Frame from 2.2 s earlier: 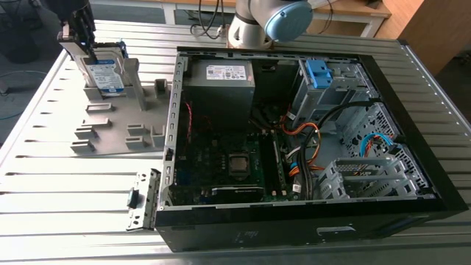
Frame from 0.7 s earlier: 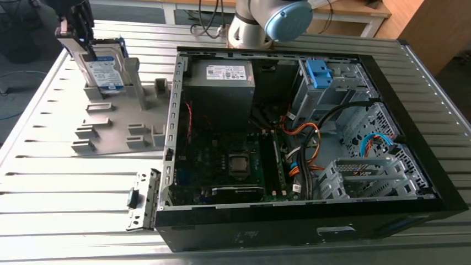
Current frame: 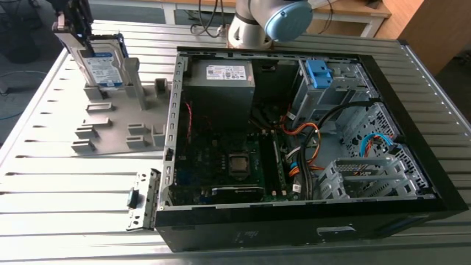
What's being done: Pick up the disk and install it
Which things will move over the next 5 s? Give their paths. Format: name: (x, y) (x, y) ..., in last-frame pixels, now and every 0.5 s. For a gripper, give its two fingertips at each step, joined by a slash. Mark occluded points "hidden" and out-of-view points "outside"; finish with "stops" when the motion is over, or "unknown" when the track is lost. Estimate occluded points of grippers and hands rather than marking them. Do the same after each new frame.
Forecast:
hard disk in blue caddy: (101, 63) (100, 61) (99, 60) (99, 58) (97, 54) (96, 51) (94, 47) (93, 43) (91, 40) (89, 37) (88, 33)
gripper: (93, 49)/(91, 57) (92, 47)/(90, 55) (91, 45)/(89, 53) (91, 44)/(88, 52) (89, 39)/(86, 47) (86, 34)/(84, 42) (85, 31)/(82, 39) (83, 27)/(80, 35) (81, 23)/(79, 31) (80, 20)/(77, 28) (78, 16)/(75, 24)

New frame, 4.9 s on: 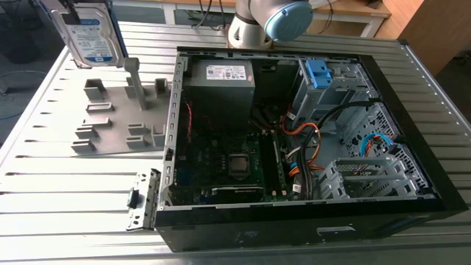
hard disk in blue caddy: (88, 34) (87, 31) (85, 28) (85, 25) (83, 23) (82, 20) (81, 17) (80, 15) (79, 12) (79, 9) (77, 7)
gripper: (78, 16)/(75, 25) (77, 13)/(74, 21) (75, 10)/(72, 18) (74, 7)/(71, 15) (73, 4)/(69, 12) (71, 1)/(68, 9) outside/(66, 5) outside/(64, 1) outside outside outside

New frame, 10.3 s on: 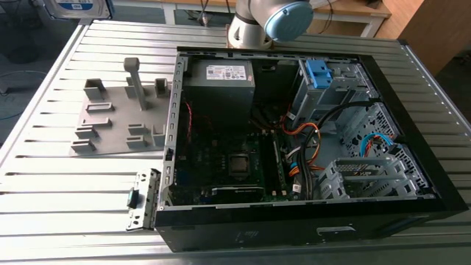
hard disk in blue caddy: (76, 1) (81, 1) (86, 1) (91, 1) (96, 1) (101, 1) (106, 1) (110, 1) (115, 1) (119, 1) (123, 1)

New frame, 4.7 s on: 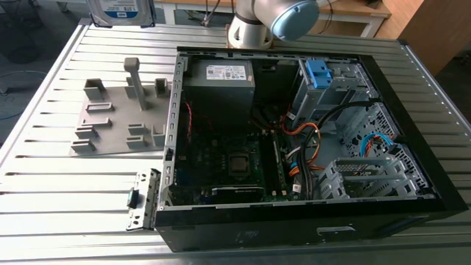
hard disk in blue caddy: (121, 1) (125, 1) (130, 1) (134, 1) (139, 1) (143, 1) (147, 1) (151, 1) (156, 1) (160, 1) (165, 1)

